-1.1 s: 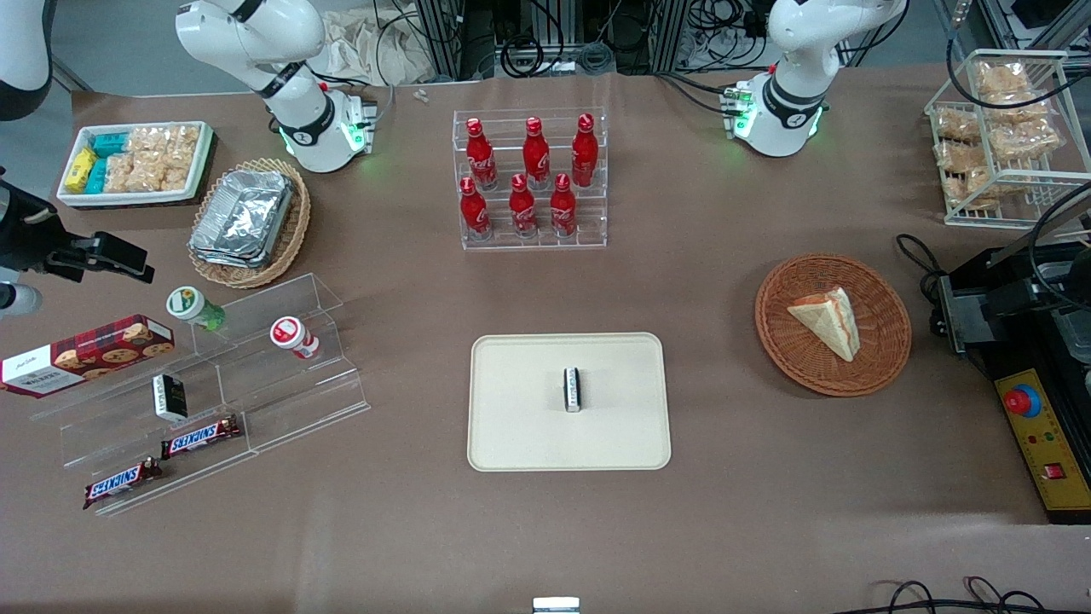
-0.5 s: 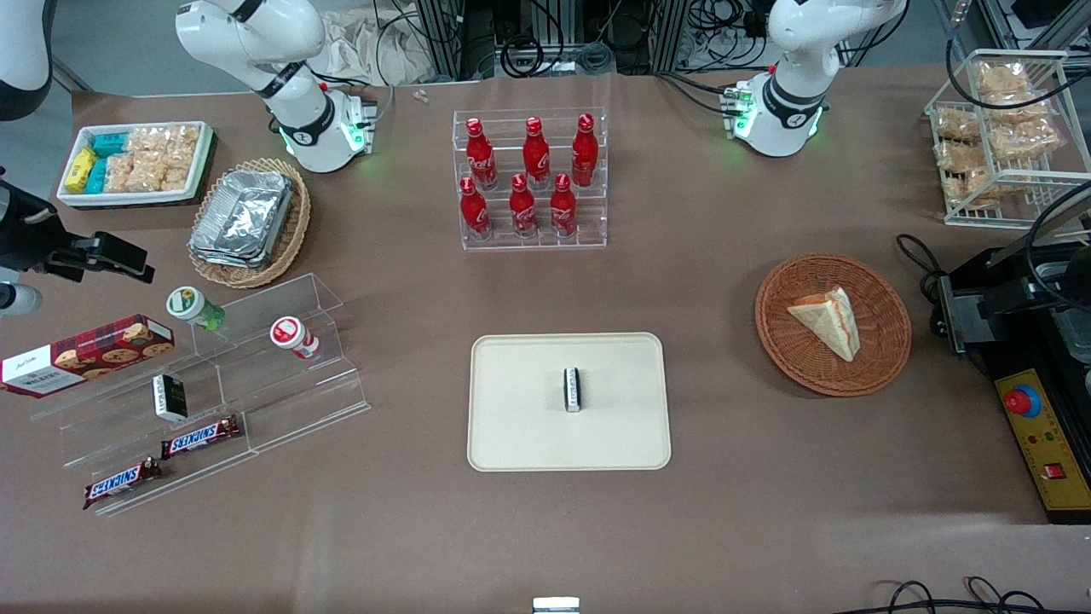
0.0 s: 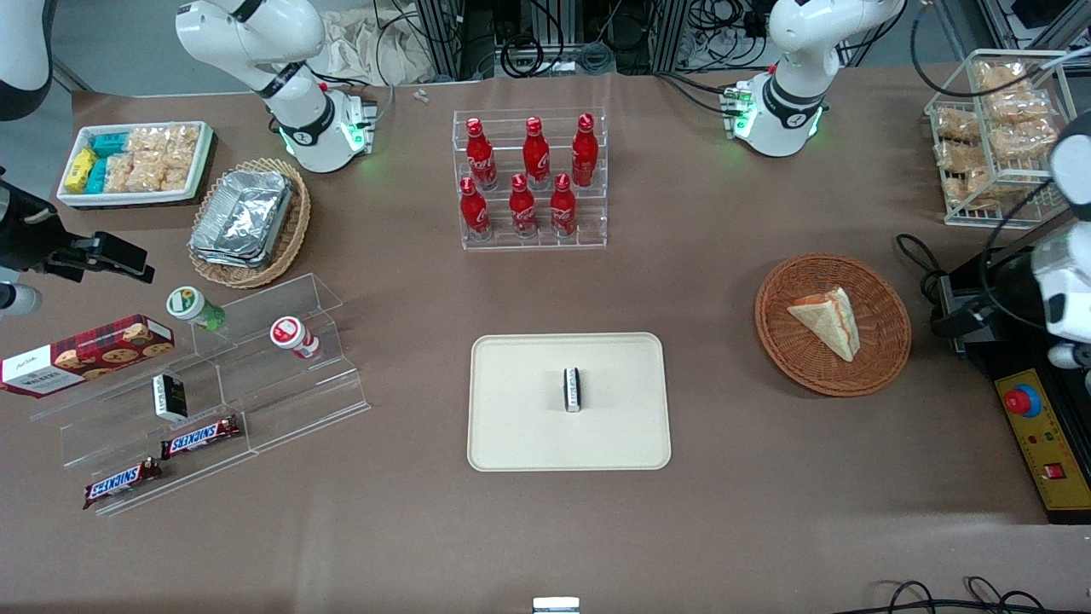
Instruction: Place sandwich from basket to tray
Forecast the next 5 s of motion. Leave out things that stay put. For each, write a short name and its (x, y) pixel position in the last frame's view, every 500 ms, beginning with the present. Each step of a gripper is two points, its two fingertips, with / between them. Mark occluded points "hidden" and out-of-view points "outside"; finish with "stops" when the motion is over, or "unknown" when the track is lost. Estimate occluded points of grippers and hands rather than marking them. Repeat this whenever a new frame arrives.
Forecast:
wrapped triangular sandwich: (829, 321) (829, 321) (829, 321) (829, 321) (829, 321) (829, 321) (829, 321) (834, 328) (876, 307) (806, 321) (655, 387)
gripper: (936, 330)/(980, 300) (891, 329)/(918, 292) (865, 335)/(891, 298) (852, 335)/(876, 300) (838, 335)/(861, 302) (824, 329)/(846, 297) (821, 324)/(834, 305) (828, 322)/(834, 314) (866, 299)/(873, 291) (801, 299)/(813, 297) (651, 370)/(662, 369)

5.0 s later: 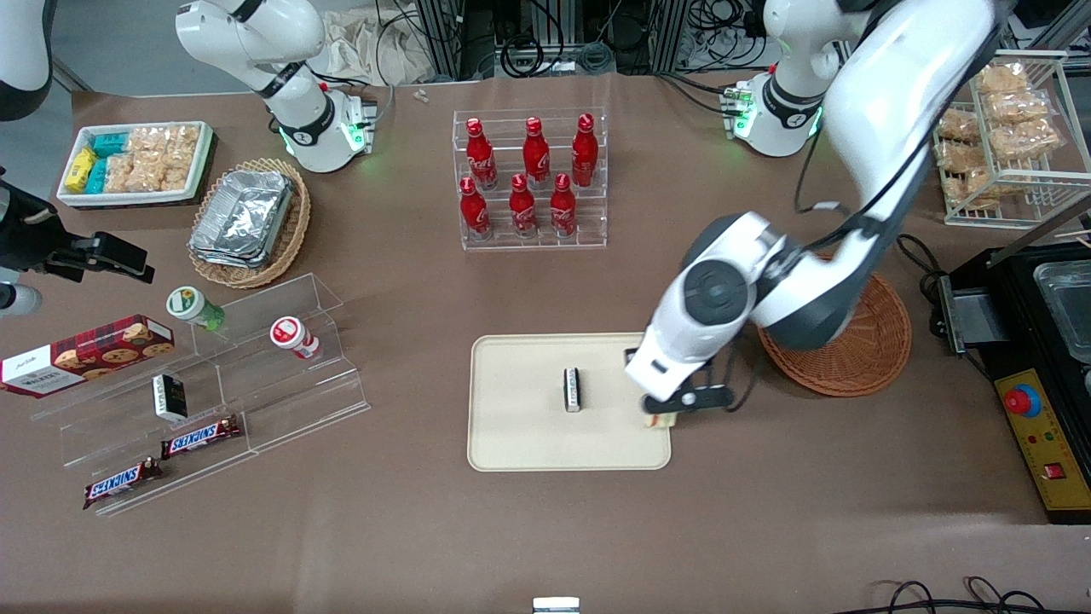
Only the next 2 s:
wrapped triangular sandwich: (655, 387) (641, 412) stops
gripper: (651, 370)/(662, 369) (639, 398)/(649, 397) (630, 399)/(660, 396) (661, 411)/(712, 400) (782, 382)/(841, 365)

